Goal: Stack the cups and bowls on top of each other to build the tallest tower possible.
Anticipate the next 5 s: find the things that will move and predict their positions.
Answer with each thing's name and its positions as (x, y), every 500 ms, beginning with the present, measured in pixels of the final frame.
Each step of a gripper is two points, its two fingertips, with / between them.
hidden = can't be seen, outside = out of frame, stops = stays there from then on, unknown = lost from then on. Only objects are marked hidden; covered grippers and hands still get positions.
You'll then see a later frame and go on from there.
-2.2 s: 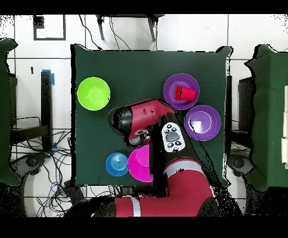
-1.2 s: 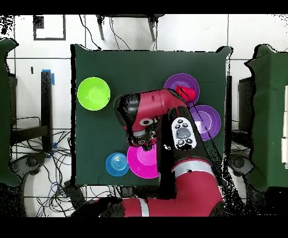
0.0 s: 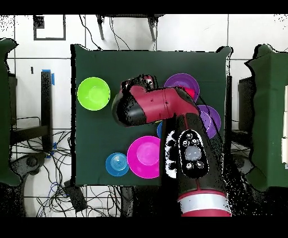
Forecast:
gripper: (141, 77)/(141, 77) (126, 66)/(126, 66) (103, 53)/(103, 53) (105, 90)/(105, 90) (104, 85)/(104, 85) (108, 65)/(108, 65) (121, 75)/(121, 75) (123, 81)/(123, 81) (119, 85)/(128, 83) (119, 90)/(127, 88) (117, 93)/(126, 91)

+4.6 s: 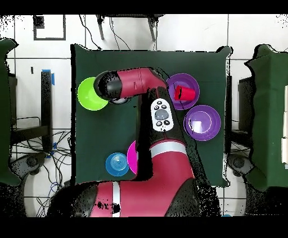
lime green bowl: (94, 94) (94, 94) (94, 94) (94, 94) (94, 94) (95, 93) (98, 92) (105, 90) (124, 84) (139, 75) (135, 86)
gripper: (119, 90)/(127, 89) (116, 94)/(125, 93) (112, 93)/(121, 91) (105, 85)/(114, 83) (104, 88)/(112, 86) (111, 92)/(114, 91) (112, 89)/(113, 88) (118, 89)/(118, 89) (140, 83)/(140, 83) (158, 70)/(158, 70) (152, 83)/(152, 83)

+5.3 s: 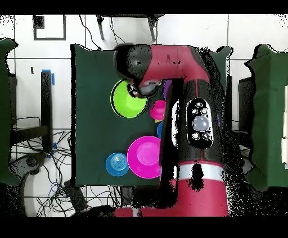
lime green bowl: (129, 98) (137, 118) (146, 130) (145, 137) (145, 143) (150, 151) (150, 154) stops
gripper: (146, 92)/(146, 92) (152, 113)/(152, 113) (161, 126)/(161, 126) (159, 134)/(159, 134) (154, 139)/(160, 136) (152, 140)/(161, 136) (147, 134)/(156, 130) (141, 103)/(150, 98) (133, 77)/(142, 71) (130, 79)/(139, 74) (133, 69)/(141, 65)

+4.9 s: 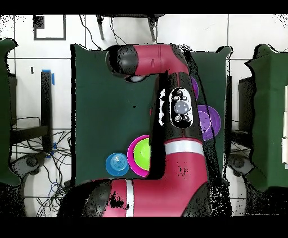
gripper: (132, 73)/(140, 68) (138, 59)/(146, 55) (143, 53)/(152, 49) (146, 54)/(156, 50) (165, 54)/(176, 51) (195, 72)/(205, 69) (198, 86)/(208, 84) (190, 88)/(200, 85) (188, 89)/(197, 86) (187, 91)/(195, 88) (185, 92)/(194, 89)

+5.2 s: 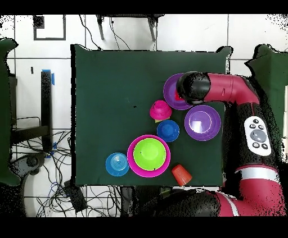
red cup: (185, 93) (185, 93) (184, 94) (182, 95) (176, 99) (176, 100) (174, 101) (169, 104) (156, 103) (127, 79) (103, 49)
gripper: (185, 92)/(194, 89) (180, 92)/(189, 89) (176, 95)/(184, 92) (175, 93)/(183, 90) (179, 90)/(179, 90) (179, 90)/(179, 90) (177, 89)/(177, 89) (175, 96)/(175, 96) (163, 96)/(163, 96) (153, 99)/(163, 94) (158, 92)/(168, 87)

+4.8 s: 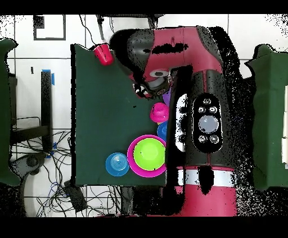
red cup: (104, 55) (103, 44) hidden hidden hidden hidden hidden hidden hidden hidden hidden
gripper: (154, 99)/(164, 94) (165, 79)/(174, 74) (179, 69)/(188, 65) (175, 80)/(184, 76) (166, 86)/(174, 82) (159, 86)/(167, 82) (165, 76)/(173, 72) (170, 76)/(179, 71) (169, 77)/(177, 73) (167, 83)/(175, 79) (162, 85)/(170, 81)

